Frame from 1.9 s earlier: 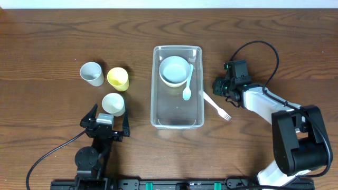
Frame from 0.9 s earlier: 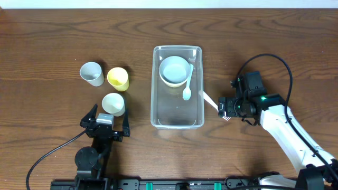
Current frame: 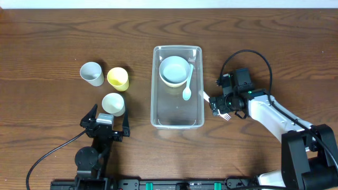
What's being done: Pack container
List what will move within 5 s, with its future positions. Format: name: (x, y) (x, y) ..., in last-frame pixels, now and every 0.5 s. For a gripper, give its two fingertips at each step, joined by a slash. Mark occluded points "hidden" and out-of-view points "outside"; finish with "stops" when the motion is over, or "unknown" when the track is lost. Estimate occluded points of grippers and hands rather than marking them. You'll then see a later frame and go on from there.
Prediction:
white plastic fork: (217, 106) (220, 101) (222, 96) (219, 96) (220, 99) (209, 85) (197, 72) (196, 77) (196, 87) stops
robot's right gripper: (210, 107)/(231, 101) (215, 103)/(228, 100) (220, 101)/(227, 100) (218, 101)/(220, 101) (219, 102)/(220, 102) (212, 77)/(214, 77) (192, 73)/(196, 73) (192, 75)/(198, 77) (180, 70)/(199, 74) (217, 42)/(242, 53) (268, 57)/(282, 81)

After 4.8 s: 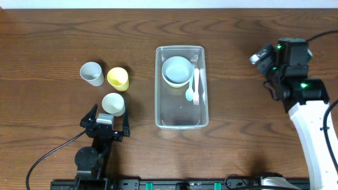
pale green cup: (114, 105) (114, 105) (114, 105) (114, 105) (114, 105) (114, 105) (113, 105) (112, 109) (121, 107) hidden hidden
robot's left gripper: (98, 104)/(126, 109) (98, 104)/(126, 108) (111, 105)/(136, 109) (112, 103)/(137, 103) (114, 107)/(134, 104) (114, 103)/(131, 100) (117, 104)/(128, 103) (120, 104)/(121, 104) (129, 105)/(130, 105) (154, 96)/(154, 96) (172, 96)/(172, 96)
robot's right gripper: (258, 50)/(276, 73) (267, 62)/(281, 86) stops

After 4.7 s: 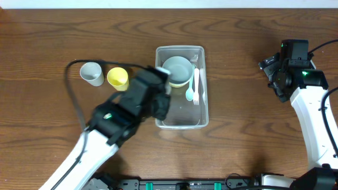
robot's left gripper: (166, 94)/(167, 94) (172, 97)/(173, 98) (170, 97)/(176, 100) (167, 92)/(174, 96) (116, 61)/(128, 62) (120, 70)/(130, 71) (125, 80)/(130, 80) (126, 82)/(127, 82) (139, 80)/(139, 80) (168, 117)/(169, 118) (172, 118)/(173, 118)

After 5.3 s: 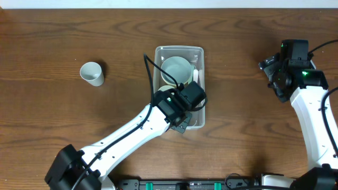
robot's left gripper: (174, 118)/(174, 119) (173, 117)/(176, 119) (174, 114)/(181, 118) (181, 106)/(188, 111) (186, 105)/(193, 110) (189, 104)/(196, 109) (189, 109)/(196, 113) (188, 108)/(196, 112) (192, 105)/(199, 108) (190, 105)/(198, 109) (192, 104)/(195, 106)

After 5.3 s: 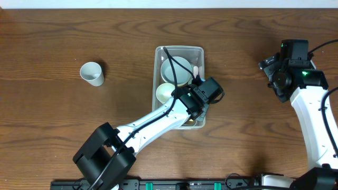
pale green cup: (166, 94) (166, 94) (166, 93) (165, 90) (165, 90) (165, 90) (165, 88) (164, 86) stops
yellow cup: (184, 112) (182, 113) (179, 113) hidden hidden (172, 108) (169, 107) (166, 107) (166, 106) (166, 104) (169, 104)
robot's left gripper: (190, 106)/(194, 107) (185, 109)/(191, 112) (181, 111)/(187, 114) (184, 112)/(184, 113) (176, 111)/(184, 117) (174, 110)/(183, 115) (175, 110)/(178, 112) (174, 111)/(176, 112) (167, 108)/(176, 115) (164, 108)/(168, 111) (166, 107)/(167, 108)

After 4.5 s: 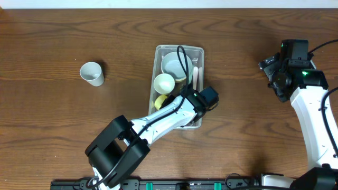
robot's left gripper: (164, 108)/(168, 111) (166, 107)/(167, 108) (166, 110)/(166, 110) (165, 105)/(165, 105) (162, 109)/(162, 109) (157, 108)/(158, 108) (156, 103)/(156, 103) (157, 110)/(158, 110) (154, 111)/(162, 109) (153, 104)/(166, 102) (119, 76)/(140, 68)

